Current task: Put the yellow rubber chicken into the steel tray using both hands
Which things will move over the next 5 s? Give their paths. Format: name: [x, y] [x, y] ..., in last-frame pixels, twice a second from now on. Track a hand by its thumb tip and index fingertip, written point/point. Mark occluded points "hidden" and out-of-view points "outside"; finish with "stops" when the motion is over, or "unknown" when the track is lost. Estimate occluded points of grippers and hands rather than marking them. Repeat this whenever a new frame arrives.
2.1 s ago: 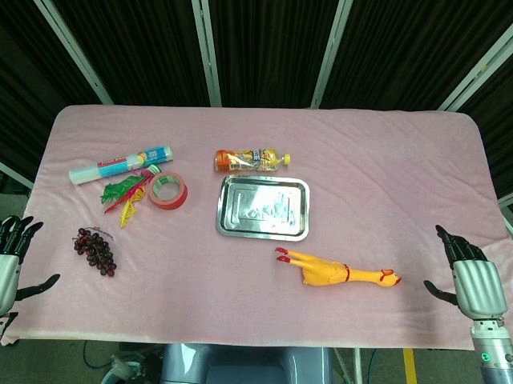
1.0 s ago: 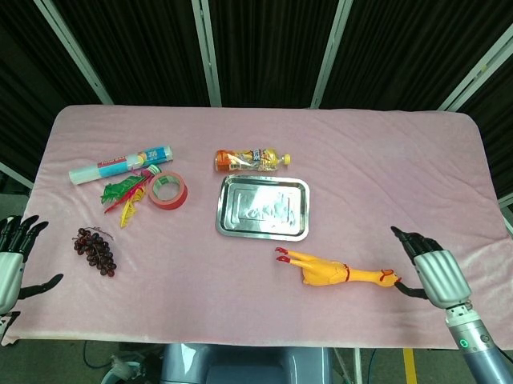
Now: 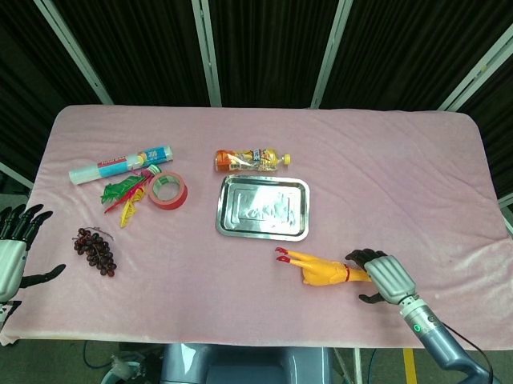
yellow rubber chicken: [335, 271] [335, 271] [333, 270] [330, 268] [317, 265] [296, 255] [284, 250] [279, 250] stops
left robot hand: [65, 266]/[53, 213] [61, 267]/[48, 214] [67, 267]/[55, 216] [77, 267]/[69, 218] [115, 266]/[115, 218] [179, 274]/[190, 225] [221, 274]/[233, 225] [243, 270]/[256, 223] [258, 270]/[271, 238] [261, 269]/[270, 242] [263, 263]/[271, 239]
right robot hand: [359, 296]/[345, 258] [353, 287]/[345, 262] [350, 282]/[345, 264] [348, 278]/[345, 263] [337, 276]/[332, 260] [317, 265]/[313, 248] [305, 259]/[302, 244] [301, 259]/[297, 244] stops

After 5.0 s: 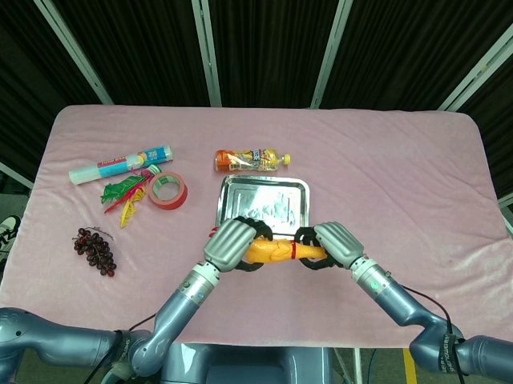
yellow rubber chicken: [277, 250] [278, 248] [278, 248] [279, 248] [277, 246] [278, 244] [278, 245] [279, 245] [280, 244] [286, 235] [277, 218]
left robot hand: [263, 263]/[271, 239] [264, 266]/[269, 226] [265, 266]/[262, 238] [266, 264]/[264, 238] [265, 262]/[261, 236] [265, 260]/[264, 219] [267, 261]/[262, 233] [268, 261]/[262, 235] [263, 259]/[258, 226] [243, 254]/[240, 192] [193, 248]/[184, 183]
right robot hand: [300, 258]/[297, 242] [301, 256]/[298, 240] [301, 255]/[298, 239] [302, 254]/[299, 239] [301, 254]/[298, 238] [302, 252]/[299, 236] [303, 252]/[299, 236] [303, 251]/[299, 235] [304, 251]/[300, 235] [308, 246]/[305, 230] [299, 230]/[297, 214]

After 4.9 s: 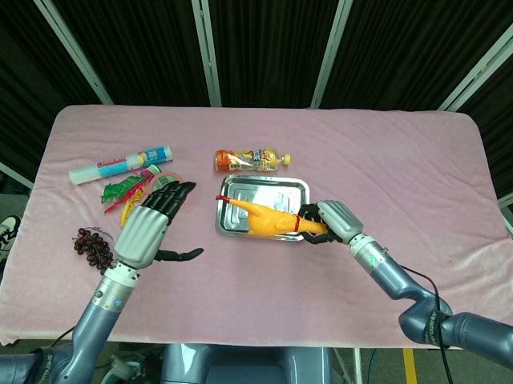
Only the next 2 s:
yellow rubber chicken: [280, 221] [266, 209] [270, 210] [278, 201] [273, 210]
left robot hand: [203, 250]/[196, 184] [154, 241]/[135, 178] [137, 238]/[114, 180] [132, 235]/[108, 178] [126, 232]/[99, 175]
right robot hand: [302, 233]/[300, 217] [287, 218]/[285, 204] [290, 219]/[288, 205] [298, 221]/[290, 181] [316, 210]/[311, 170]

